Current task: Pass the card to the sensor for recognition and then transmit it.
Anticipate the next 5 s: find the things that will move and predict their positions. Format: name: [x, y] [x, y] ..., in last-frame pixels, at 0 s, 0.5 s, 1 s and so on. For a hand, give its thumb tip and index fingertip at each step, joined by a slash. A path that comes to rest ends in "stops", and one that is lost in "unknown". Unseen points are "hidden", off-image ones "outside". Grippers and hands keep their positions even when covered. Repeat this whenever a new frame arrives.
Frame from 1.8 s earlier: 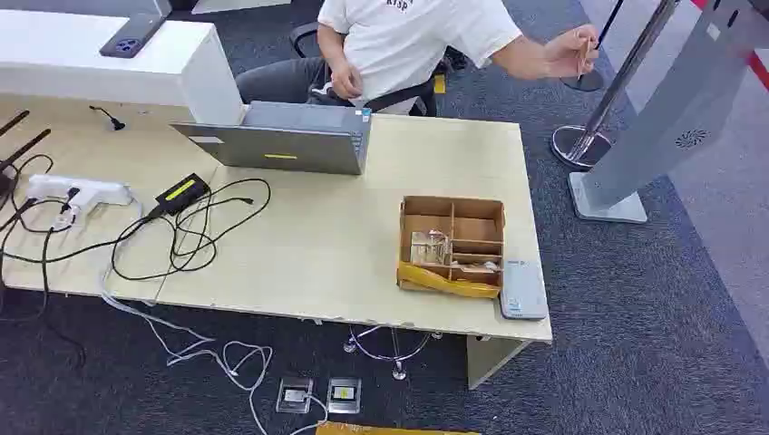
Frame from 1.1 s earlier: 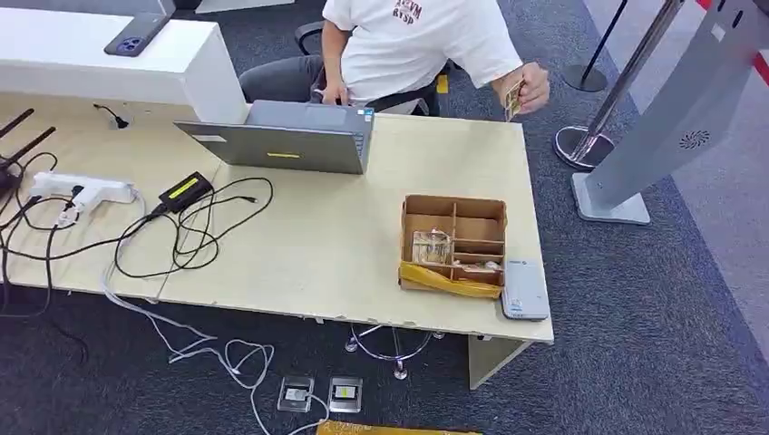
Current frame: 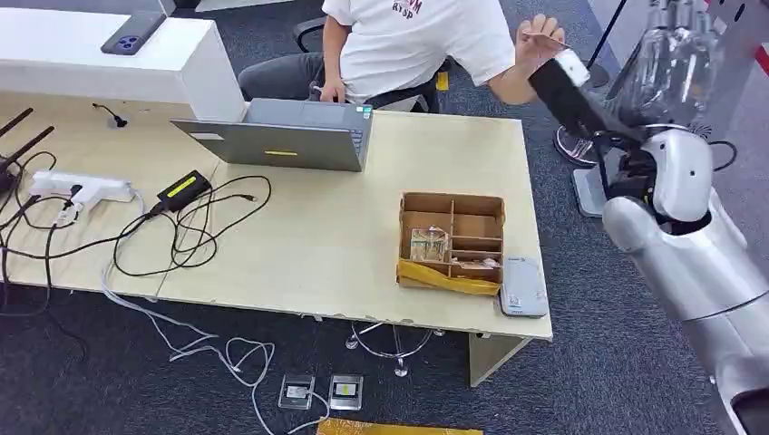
yellow printed card: [549, 42] [491, 106] [491, 139] [500, 158] [516, 166] [554, 206] [584, 257] [574, 279] [559, 282] [549, 285] [536, 288]
robot hand: [597, 75]/[656, 2] [491, 150]/[512, 59] [491, 161]/[504, 80] [499, 165]/[509, 107] [513, 165]/[521, 138] [558, 200]/[564, 186] [595, 250]/[601, 236] [584, 273]/[590, 257] [567, 276]/[573, 261] [556, 279]/[562, 264] [542, 281]/[549, 267]
human hand on the left: [345, 95]/[340, 103] [341, 95]/[336, 103] [340, 95]/[336, 103] [339, 95]/[333, 103] [336, 95]/[329, 103] [320, 95]/[312, 102] [304, 94]/[297, 101] stops
human hand on the right: [525, 37]/[530, 29] [469, 97]/[477, 95] [463, 140]/[472, 143] [437, 143]/[445, 150] [400, 118]/[403, 130] [380, 121]/[382, 133] [377, 137]/[380, 147] [380, 141]/[383, 150] stops

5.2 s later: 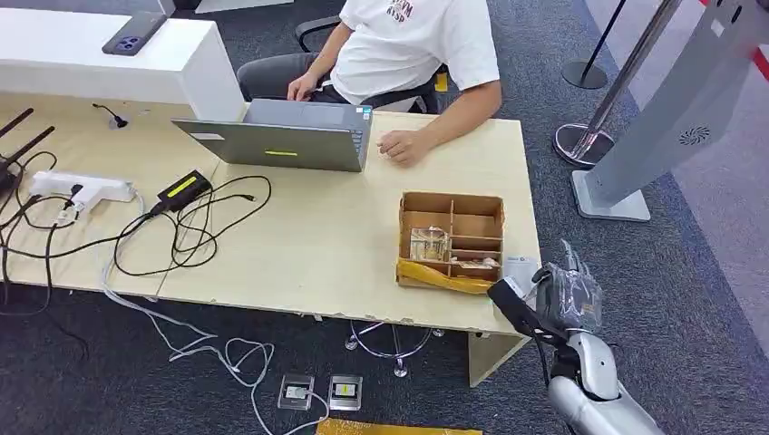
yellow printed card: [535, 287] [570, 225] [580, 135] [500, 141] [421, 148] [413, 158] stops
robot hand: [540, 280]/[546, 268] [578, 220]/[585, 205] [588, 124]/[602, 105] [553, 151]/[567, 100] [519, 178]/[532, 96] [498, 237]/[494, 169] [477, 281]/[485, 209] [464, 288]/[478, 218] [453, 283]/[465, 215] stops
human hand on the right: [380, 143]/[382, 153] [399, 139]/[398, 153] [574, 129]/[574, 148] [500, 136]/[500, 148] [425, 143]/[425, 149] [420, 160]/[422, 176] [417, 165]/[421, 182] stops

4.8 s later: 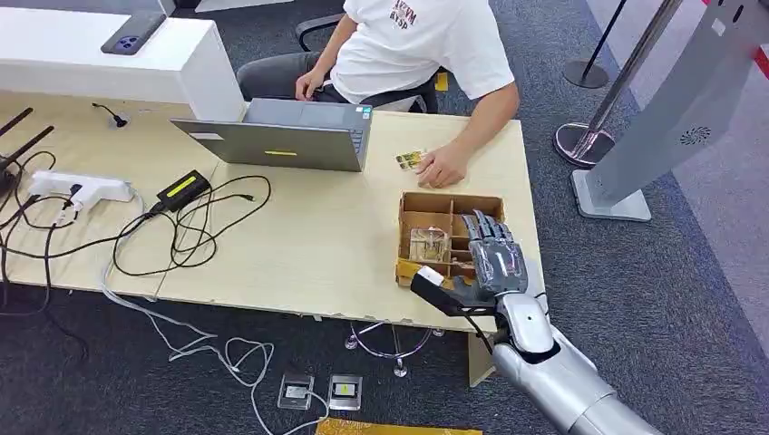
thin printed card: [473, 263] [473, 263] [473, 263] [473, 263] [473, 262] [473, 261] [473, 260] [475, 242] [513, 182] [513, 132] [497, 139]
robot hand: [453, 280]/[464, 216] [456, 279]/[465, 215] [456, 285]/[465, 220] [457, 288]/[466, 224] [462, 282]/[471, 229] [469, 271]/[478, 238] [476, 261]/[484, 248] [481, 241]/[488, 225] [521, 180]/[529, 164] [524, 129]/[532, 111] [503, 136]/[511, 115]
human hand on the right: [418, 169]/[419, 184] [417, 169]/[419, 184] [417, 169]/[419, 184] [417, 169]/[419, 184] [417, 169]/[419, 184] [417, 169]/[419, 184] [417, 169]/[419, 184] [417, 169]/[419, 184] [453, 147]/[452, 164] [507, 121]/[502, 148] [489, 139]/[497, 155]

